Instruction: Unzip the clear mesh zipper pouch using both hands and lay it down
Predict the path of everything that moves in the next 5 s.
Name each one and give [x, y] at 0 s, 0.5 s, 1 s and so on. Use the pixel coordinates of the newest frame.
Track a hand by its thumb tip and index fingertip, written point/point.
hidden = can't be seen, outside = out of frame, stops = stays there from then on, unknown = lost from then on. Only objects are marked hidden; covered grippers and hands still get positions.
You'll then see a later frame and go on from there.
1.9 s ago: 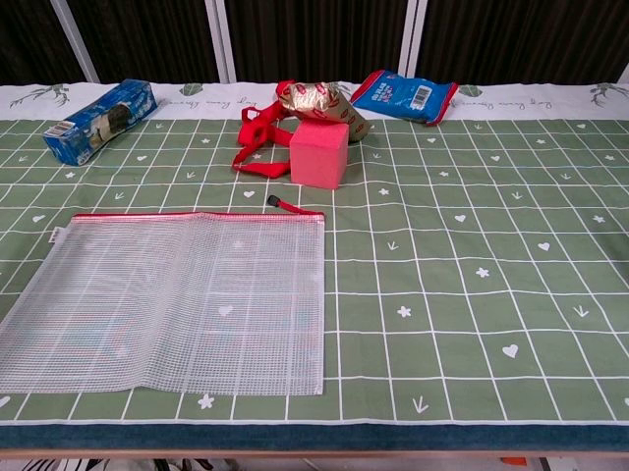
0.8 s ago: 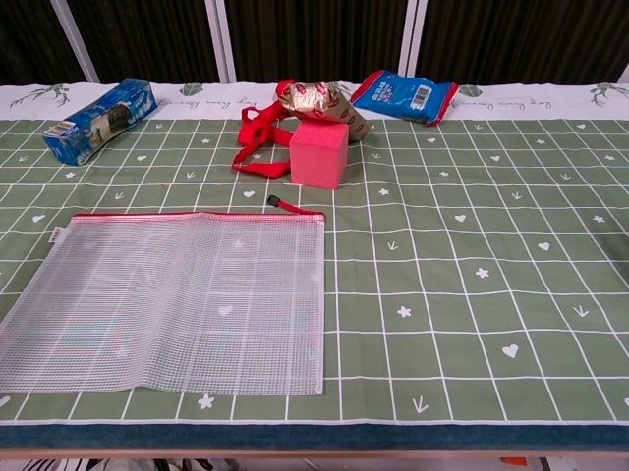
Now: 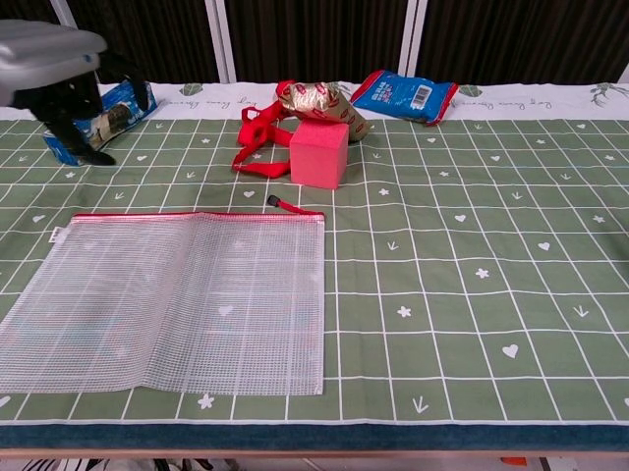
clear mesh zipper pouch: [176, 299] [176, 299] [176, 299] [176, 299] [176, 299] [176, 298] [242, 266] [296, 239] [320, 227] [333, 223] [336, 224]
left robot hand: [111, 162]/[144, 106] [222, 181]/[242, 153] [274, 208]/[289, 190] [286, 215]/[297, 204] [286, 216]/[296, 205] [298, 194]/[307, 185] [358, 117]/[370, 108] [405, 63]/[418, 51] [428, 42]/[441, 29] [441, 32]/[454, 19] [445, 30]/[459, 18]
right robot hand: outside outside outside outside outside outside outside outside [484, 128]/[486, 112] [447, 111]/[455, 101] [432, 98]/[441, 94]

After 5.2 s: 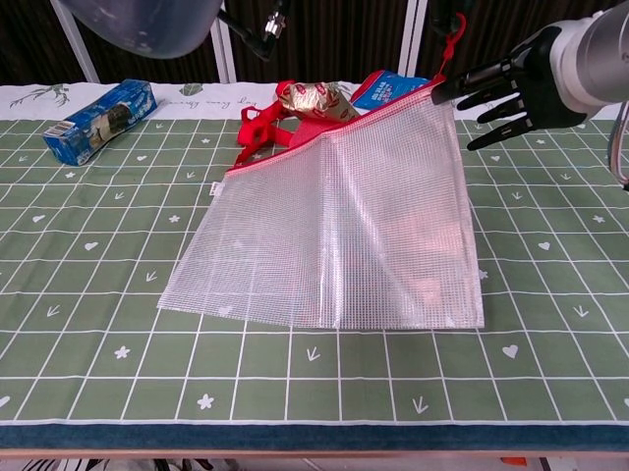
clear mesh zipper pouch: [335, 225] [335, 223] [349, 201] [379, 175] [404, 151] [409, 103] [408, 84] [414, 74] [423, 76] [422, 114] [425, 179]
left robot hand: [445, 30]/[459, 19] [441, 27]/[455, 15] [406, 32]/[419, 20] [373, 28]/[387, 16] [357, 27]/[371, 16] outside outside outside outside outside [136, 33]/[151, 0]
right robot hand: [434, 95]/[442, 92] [433, 90]/[441, 87] [439, 57]/[448, 55] [459, 20]/[467, 19] [481, 0]/[489, 0] outside outside outside outside outside outside

